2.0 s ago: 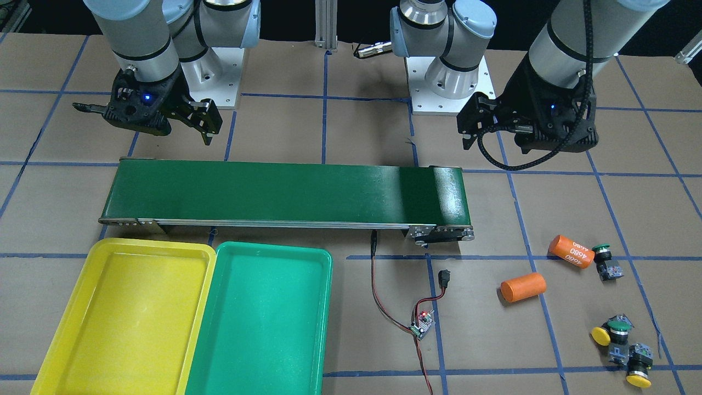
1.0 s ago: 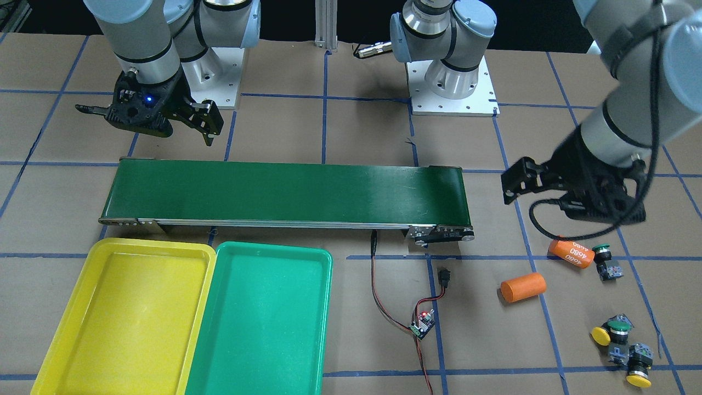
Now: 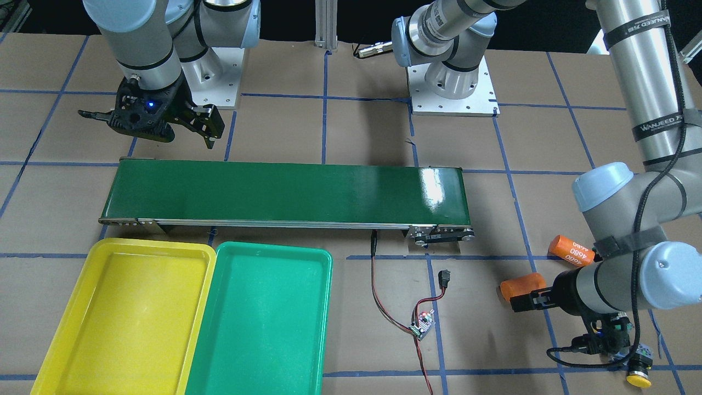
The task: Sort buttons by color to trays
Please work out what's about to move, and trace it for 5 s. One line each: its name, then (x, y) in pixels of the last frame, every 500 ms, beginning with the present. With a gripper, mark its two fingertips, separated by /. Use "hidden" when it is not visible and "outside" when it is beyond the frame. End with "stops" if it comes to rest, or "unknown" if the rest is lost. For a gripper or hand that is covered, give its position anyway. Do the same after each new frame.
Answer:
plain orange cylinder: (523, 287) (523, 287) (523, 287) (524, 287) (525, 287) (521, 282) (500, 259) (479, 235) (441, 210) (411, 191) (396, 185)
robot's left gripper: (551, 296)/(513, 303) (555, 294)/(514, 287) (549, 297)/(513, 276) (544, 301)/(508, 279) (534, 298)/(507, 281) (534, 296)/(513, 283) (536, 288)/(518, 276) (489, 245)/(473, 230) (432, 206)/(419, 191) (419, 198)/(405, 183) (440, 202)/(409, 176)

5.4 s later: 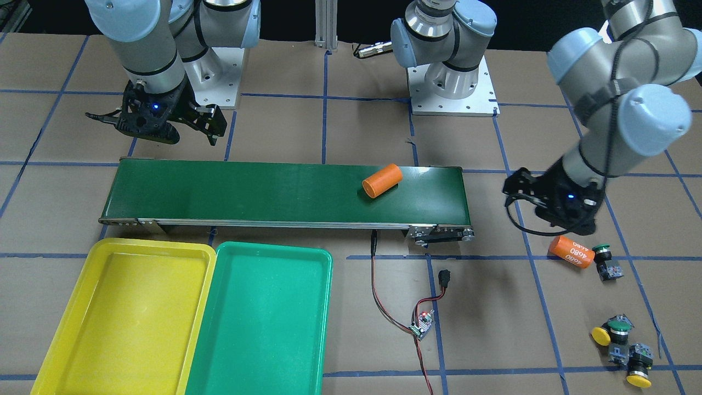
plain orange cylinder: (383, 180) (380, 186) (376, 191) (367, 189) (358, 188) (350, 187) (343, 187) (338, 187) (329, 187) (321, 187) (312, 187)
orange cylinder with white print: (571, 251) (571, 251) (571, 250) (569, 246) (568, 242) (548, 234) (512, 221) (478, 215) (450, 206) (423, 197) (413, 192)
robot's left gripper: (539, 220)/(498, 201) (604, 242)/(564, 239) (598, 247)/(565, 256) (590, 245)/(559, 255) (585, 251)/(562, 260) (578, 244)/(562, 251) (539, 234)/(521, 243) (467, 220)/(453, 233) (439, 199)/(427, 214) (439, 196)/(423, 214) (496, 194)/(469, 220)

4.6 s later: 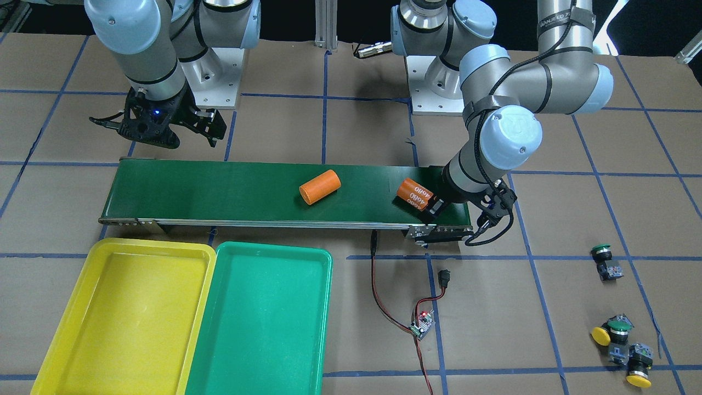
plain orange cylinder: (319, 187) (311, 187) (302, 187) (295, 187) (287, 186) (279, 186) (271, 186) (263, 185) (254, 185) (246, 185) (238, 184)
orange cylinder with white print: (417, 195) (411, 191) (404, 190) (397, 190) (389, 190) (381, 189) (374, 189) (366, 189) (357, 189) (350, 189) (343, 189)
green push button: (607, 263) (607, 263) (607, 263) (607, 263) (602, 261) (547, 240) (492, 218) (455, 207) (437, 206) (430, 205) (423, 204)
robot's left gripper: (445, 192)/(424, 215) (526, 201)/(497, 226) (625, 243)/(595, 257) (632, 265)/(598, 270) (616, 270)/(597, 271) (597, 249)/(581, 250) (506, 227)/(488, 226) (457, 210)/(440, 210) (463, 216)/(436, 218) (557, 253)/(515, 258) (642, 312)/(600, 317)
robot's right gripper: (213, 143)/(169, 133) (213, 143)/(170, 134) (211, 143)/(167, 133) (205, 135)/(159, 125) (205, 131)/(159, 122) (206, 129)/(160, 120) (208, 128)/(162, 119) (212, 131)/(166, 123) (213, 114)/(168, 106) (212, 99)/(166, 91) (212, 93)/(166, 85)

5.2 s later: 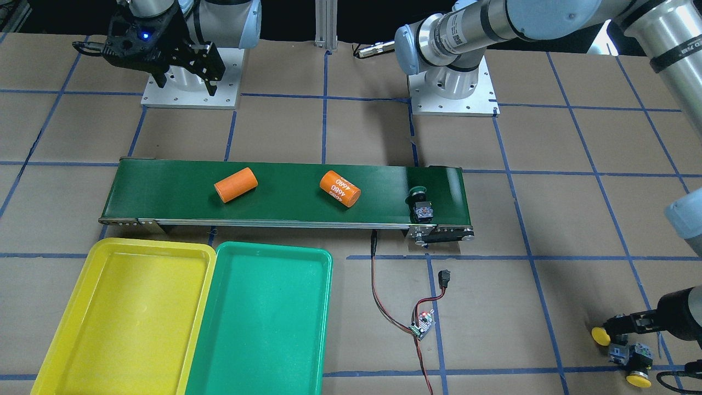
plain orange cylinder: (236, 184) (228, 184) (221, 184) (213, 184) (208, 183) (200, 184) (191, 184) (184, 184) (176, 184) (168, 184) (162, 184)
orange cylinder with white print: (340, 189) (333, 188) (326, 188) (319, 188) (314, 188) (305, 187) (295, 187) (288, 187) (282, 187) (275, 187) (268, 187)
green push button: (420, 204) (413, 204) (406, 204) (399, 204) (394, 204) (385, 204) (376, 204) (369, 204) (362, 203) (355, 203) (348, 203)
green push button: (619, 341) (618, 341) (617, 341) (616, 341) (609, 328) (546, 278) (470, 221) (444, 202) (429, 192) (423, 192) (416, 192)
robot's left gripper: (647, 322)/(606, 328) (640, 331)/(601, 336) (635, 331)/(597, 335) (621, 333)/(603, 333) (603, 307)/(589, 306) (524, 251)/(509, 252) (471, 213)/(457, 214) (451, 193)/(436, 193) (450, 190)/(426, 192) (499, 204)/(456, 207) (608, 262)/(564, 262)
robot's right gripper: (212, 93)/(166, 85) (212, 95)/(166, 87) (212, 94)/(166, 86) (212, 95)/(166, 87) (211, 98)/(165, 89) (210, 99)/(164, 90) (212, 99)/(166, 91) (213, 102)/(168, 93) (217, 105)/(173, 97) (218, 121)/(174, 113) (225, 140)/(181, 134)

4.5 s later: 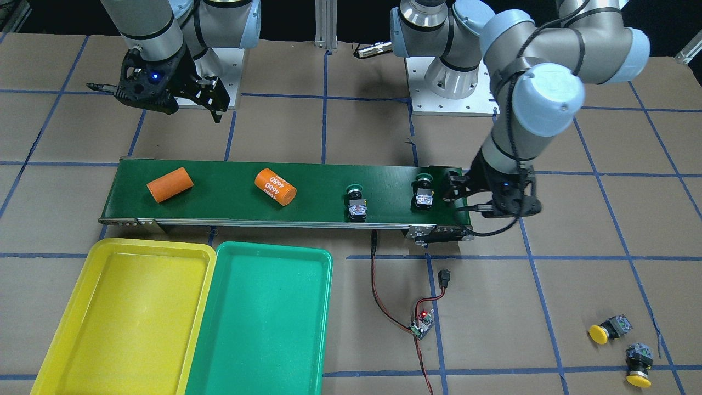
plain orange cylinder: (169, 184) (162, 184) (156, 184) (149, 184) (141, 183) (135, 183) (130, 184) (125, 193) (118, 197) (108, 197) (97, 200)
orange cylinder with white print: (275, 187) (269, 187) (262, 187) (255, 186) (247, 186) (241, 185) (235, 185) (225, 185) (217, 184) (209, 184) (200, 184)
green push button: (355, 203) (349, 203) (342, 202) (335, 202) (328, 202) (322, 202) (316, 203) (313, 203) (301, 217) (286, 246) (281, 276)
green push button: (423, 192) (417, 192) (410, 192) (403, 192) (396, 192) (391, 192) (385, 192) (376, 192) (367, 192) (359, 191) (351, 191)
yellow push button: (610, 330) (610, 330) (610, 330) (610, 330) (610, 330) (610, 330) (610, 330) (608, 325) (580, 302) (520, 259) (455, 220)
robot's left gripper: (493, 201)/(450, 204) (604, 259)/(559, 258) (650, 315)/(608, 317) (642, 339)/(605, 346) (637, 338)/(600, 344) (635, 335)/(599, 341) (636, 331)/(601, 338) (627, 329)/(593, 335) (610, 307)/(580, 311) (525, 253)/(490, 248) (461, 212)/(427, 205)
robot's right gripper: (218, 120)/(174, 111) (224, 139)/(179, 132) (258, 159)/(214, 155) (301, 181)/(257, 182) (324, 185)/(282, 188) (334, 194)/(294, 197) (333, 198)/(294, 201) (322, 202)/(304, 203) (320, 214)/(303, 216) (293, 244)/(273, 246) (288, 273)/(269, 277)

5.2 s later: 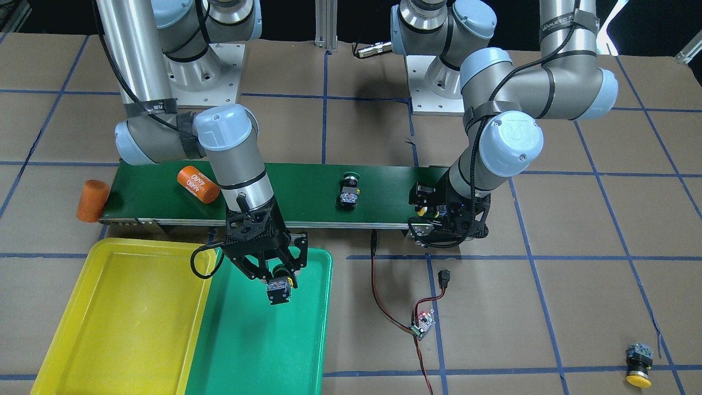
plain orange cylinder: (93, 201) (54, 215) (40, 224) (34, 228) (28, 233) (29, 232) (35, 227) (42, 223) stops
orange cylinder with white print: (197, 184) (191, 184) (184, 184) (177, 183) (170, 183) (162, 182) (153, 181) (145, 181) hidden hidden hidden
green push button: (279, 286) (291, 314) stops
green push button: (349, 191) (342, 191) (336, 191) (328, 191) (321, 191) (314, 191) (305, 191) (296, 192) (215, 237) (174, 265) (157, 284)
yellow push button: (433, 207) (425, 204) (421, 206) (414, 206) (407, 206) (399, 206) (390, 206) (382, 206) (374, 206) (367, 206) (360, 206)
yellow push button: (638, 365) (638, 365) (638, 365) (638, 365) (638, 365) (622, 357) (592, 342) (560, 326) (483, 254) (447, 220) (435, 209)
robot's left gripper: (451, 213)/(418, 207) (448, 212)/(410, 206) (494, 227)/(452, 224) (624, 307)/(579, 303) (666, 356)/(622, 351) (662, 363)/(619, 356) (632, 360)/(613, 357) (569, 323)/(550, 321) (479, 242)/(459, 242) (450, 212)/(433, 214) (435, 200)/(418, 202)
robot's right gripper: (294, 284)/(275, 288) (304, 286)/(273, 294) (303, 244)/(257, 254) (291, 195)/(246, 197) (318, 191)/(276, 194) (327, 193)/(288, 196) (325, 193)/(289, 196) (311, 192)/(293, 193) (249, 227)/(228, 225) (163, 298)/(141, 294) (141, 317)/(120, 312)

